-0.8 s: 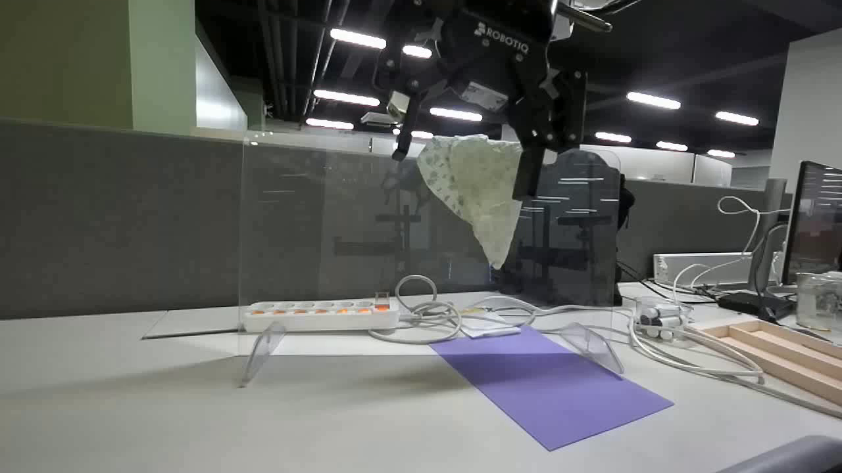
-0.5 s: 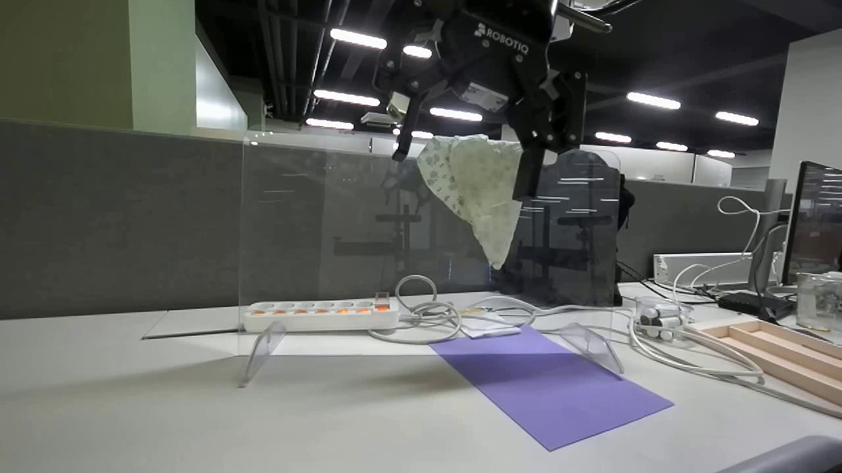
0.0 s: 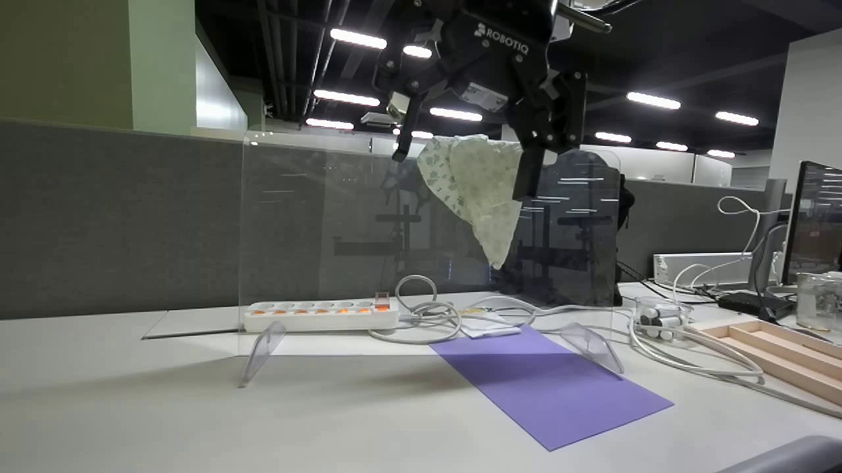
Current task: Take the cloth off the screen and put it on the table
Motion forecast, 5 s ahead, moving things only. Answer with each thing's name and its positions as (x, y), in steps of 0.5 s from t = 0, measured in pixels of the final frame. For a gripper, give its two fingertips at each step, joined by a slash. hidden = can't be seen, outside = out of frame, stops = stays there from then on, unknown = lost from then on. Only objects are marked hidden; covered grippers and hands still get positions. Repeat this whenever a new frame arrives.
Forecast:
pale patterned cloth: (479, 188) (479, 188) (479, 188) (479, 188) (479, 188) (479, 188) (479, 188) (479, 188) (479, 188) (477, 189) (463, 197)
gripper: (519, 195)/(407, 156) (551, 190)/(469, 172) (574, 158)/(514, 146) (552, 166)/(500, 144) (558, 169)/(507, 148) (558, 179)/(511, 159) (553, 185)/(509, 171) (552, 199)/(510, 193) (531, 197)/(491, 192) (514, 200)/(496, 197) (489, 206)/(488, 206)

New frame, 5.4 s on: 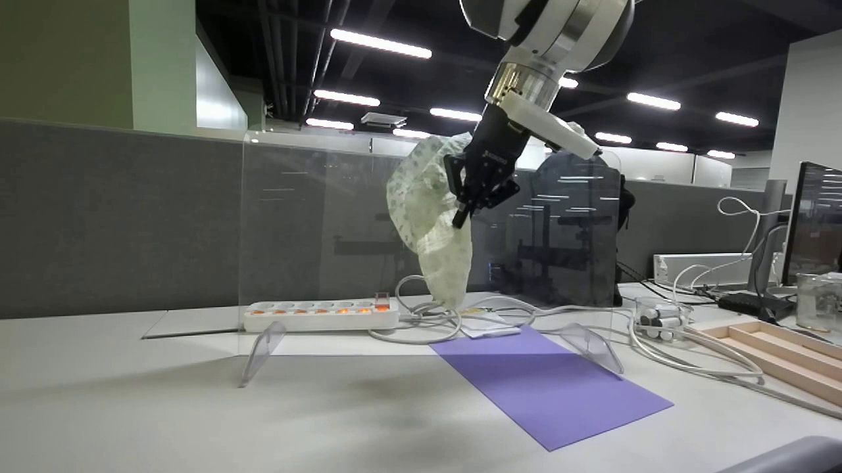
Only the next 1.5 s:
pale patterned cloth: (435, 213) (460, 325) (474, 376) (462, 405)
gripper: (460, 227)/(458, 227) (475, 274)/(473, 274) (503, 299)/(485, 295) (530, 292)/(480, 280)

